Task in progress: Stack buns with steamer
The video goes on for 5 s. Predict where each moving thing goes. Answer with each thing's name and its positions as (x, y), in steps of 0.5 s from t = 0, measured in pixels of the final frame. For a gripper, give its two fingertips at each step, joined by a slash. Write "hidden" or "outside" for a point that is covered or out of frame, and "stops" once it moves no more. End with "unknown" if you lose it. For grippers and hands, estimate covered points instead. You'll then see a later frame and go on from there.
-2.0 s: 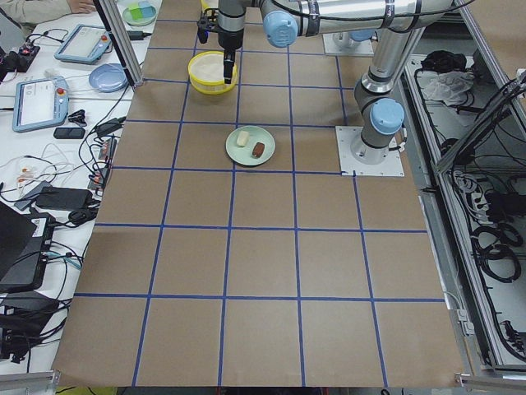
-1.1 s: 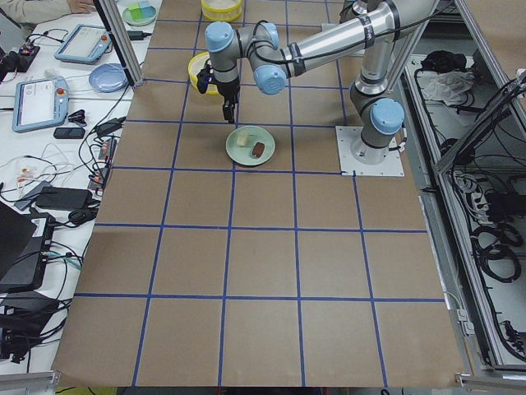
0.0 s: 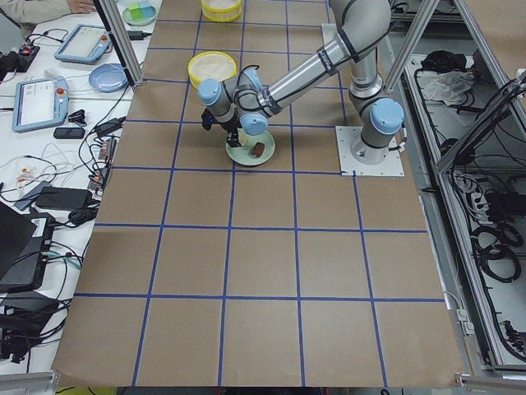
white bun: (242, 138) (242, 138) hidden hidden hidden hidden (209, 76) (209, 76) hidden hidden hidden
robot's left gripper: (240, 145)/(242, 128) (242, 142)/(242, 137) (225, 134)/(225, 131) (209, 107)/(209, 105) (208, 83)/(206, 81) (211, 75)/(209, 73) (215, 78)/(211, 74) (217, 78)/(207, 66) (206, 83)/(197, 64) (215, 119)/(209, 101) (233, 150)/(233, 132)

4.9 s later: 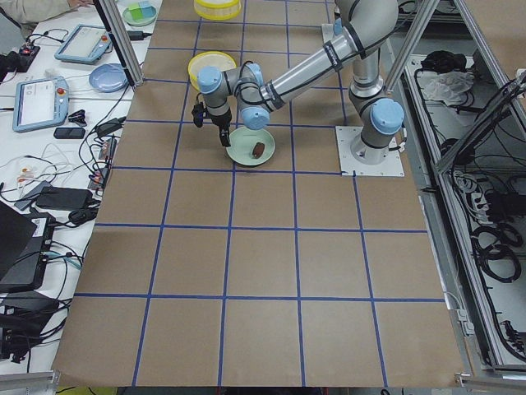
brown bun: (258, 150) (258, 150) (258, 150) (258, 150) (258, 150) (250, 147) (237, 142) (229, 138) (224, 136) (223, 135) (217, 115)
yellow steamer tier: (218, 4) (215, 22) (211, 39) (209, 54) (209, 55) (210, 57) (211, 59) stops
robot's left gripper: (228, 145)/(227, 127) (246, 154)/(248, 136) (255, 156)/(257, 138) (258, 158)/(260, 141) (255, 156)/(256, 146) (247, 151)/(247, 147) (233, 144)/(233, 141) (224, 139)/(224, 136) (220, 138)/(220, 136) (221, 140)/(220, 137) (215, 131)/(214, 129)
robot's right gripper: outside (219, 4)/(219, 3) (218, 29)/(219, 28) (218, 39)/(218, 38) (218, 41)/(219, 40) (219, 42)/(220, 41) (220, 45)/(221, 44) (221, 46)/(221, 45) (221, 46)/(222, 45) (220, 48)/(223, 43) (218, 40)/(223, 31)

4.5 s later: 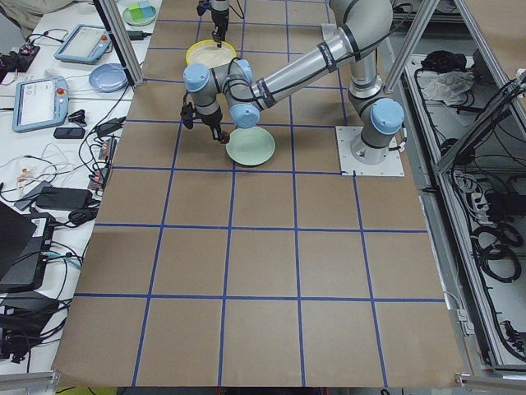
brown bun: (224, 137) (218, 116) (212, 95) (207, 78) (209, 71) (210, 64) (209, 65) (207, 66) hidden hidden (207, 66)
robot's left gripper: (221, 140)/(220, 137) (215, 132)/(214, 130) (204, 104)/(203, 102) (198, 79)/(196, 77) (205, 65)/(203, 63) (208, 65)/(206, 63) (212, 68)/(205, 61) (212, 70)/(199, 53) (209, 89)/(205, 70) (225, 84)/(224, 65) (241, 72)/(239, 53)
robot's right gripper: (220, 48)/(223, 43) (218, 41)/(223, 33) (234, 19)/(239, 10) (255, 2)/outside outside outside outside outside stops

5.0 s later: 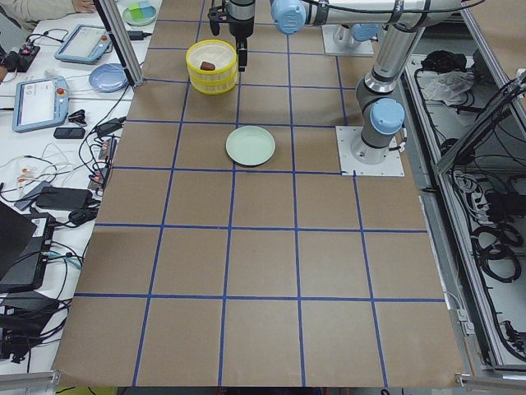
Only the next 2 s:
robot's left gripper: (241, 72)/(239, 53) (252, 75)/(250, 58) stops

